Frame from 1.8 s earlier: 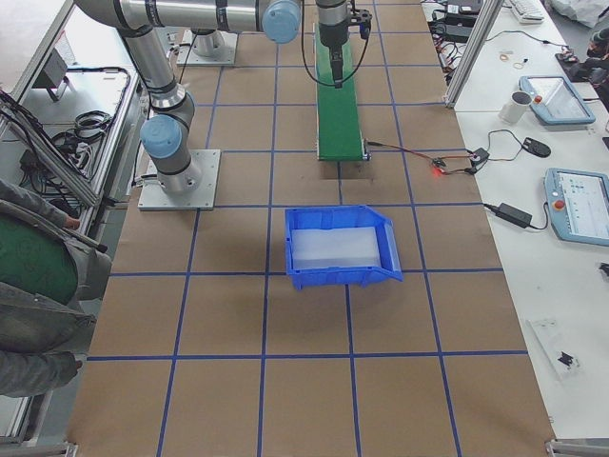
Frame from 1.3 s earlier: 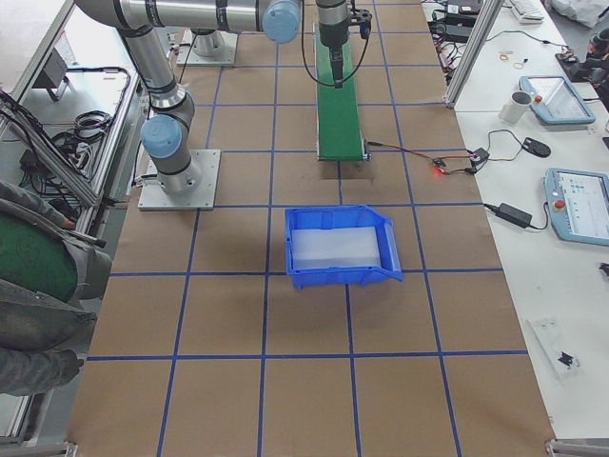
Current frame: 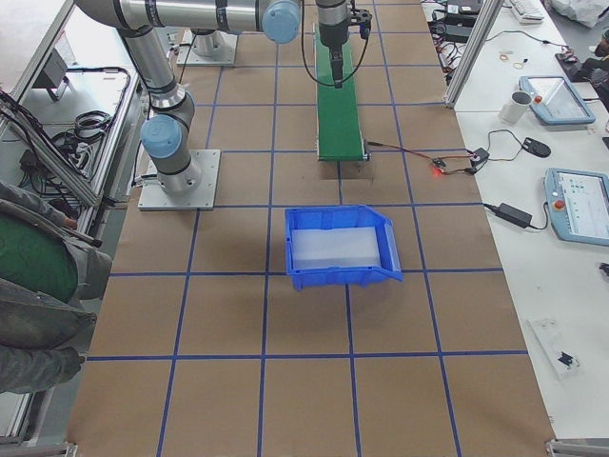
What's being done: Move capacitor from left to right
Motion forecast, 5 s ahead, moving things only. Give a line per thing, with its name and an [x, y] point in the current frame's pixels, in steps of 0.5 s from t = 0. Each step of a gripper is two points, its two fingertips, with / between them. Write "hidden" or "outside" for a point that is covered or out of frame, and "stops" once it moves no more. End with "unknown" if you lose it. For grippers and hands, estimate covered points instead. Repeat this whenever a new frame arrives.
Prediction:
robot's left gripper: outside outside outside outside/[329, 1] [326, 16]/[329, 21] [331, 25]/[333, 29] [335, 32]/[336, 37] [336, 33]/[336, 38] [335, 35]/[336, 39] [336, 32]/[337, 40] [330, 13]/[332, 26]

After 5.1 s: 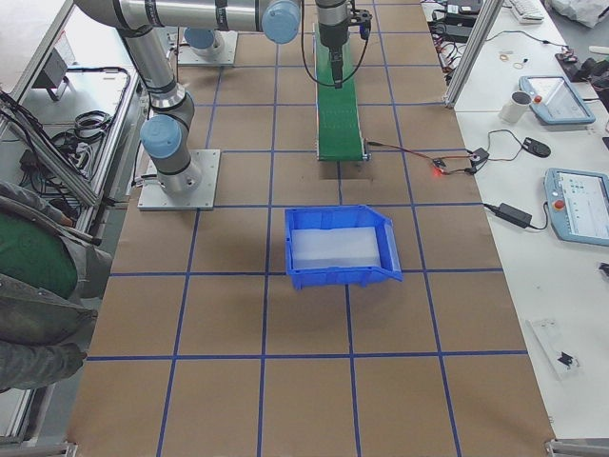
robot's left gripper: [333, 6]/[335, 19] outside/[338, 3] outside outside outside/[322, 0] stops
robot's right gripper: [337, 69]/[339, 88] [336, 71]/[337, 90] [331, 80]/[333, 98] [331, 89]/[333, 107] [334, 96]/[336, 115] [338, 95]/[339, 115] [337, 95]/[337, 115] [338, 94]/[338, 115] [337, 95]/[336, 116] [336, 98]/[335, 118] [339, 101]/[339, 121]

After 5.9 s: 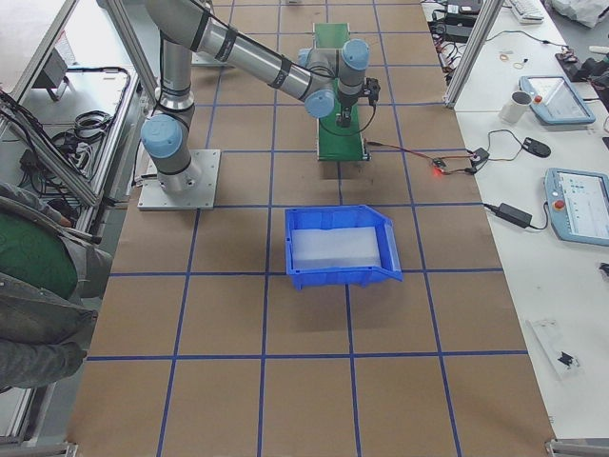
small black capacitor: [344, 121] [345, 120] [347, 120] [349, 121] [349, 157] [348, 189] [343, 213] [339, 237] [340, 244] stops
robot's right gripper: [343, 106]/[343, 126] [342, 114]/[342, 129] [344, 119]/[344, 126] [351, 121]/[351, 129] [351, 164]/[353, 172] [337, 209]/[339, 218] [332, 233]/[334, 243] [337, 235]/[339, 245] [338, 241]/[340, 251] [342, 241]/[344, 252] [348, 223]/[354, 250]

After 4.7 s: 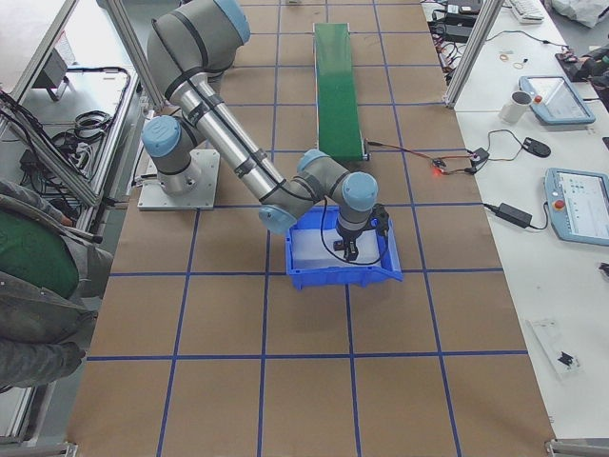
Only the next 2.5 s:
robot's right gripper: [343, 237]/[347, 255] [350, 216]/[356, 243] [347, 177]/[350, 204] [352, 119]/[353, 142] [348, 80]/[348, 102] [340, 67]/[340, 88]

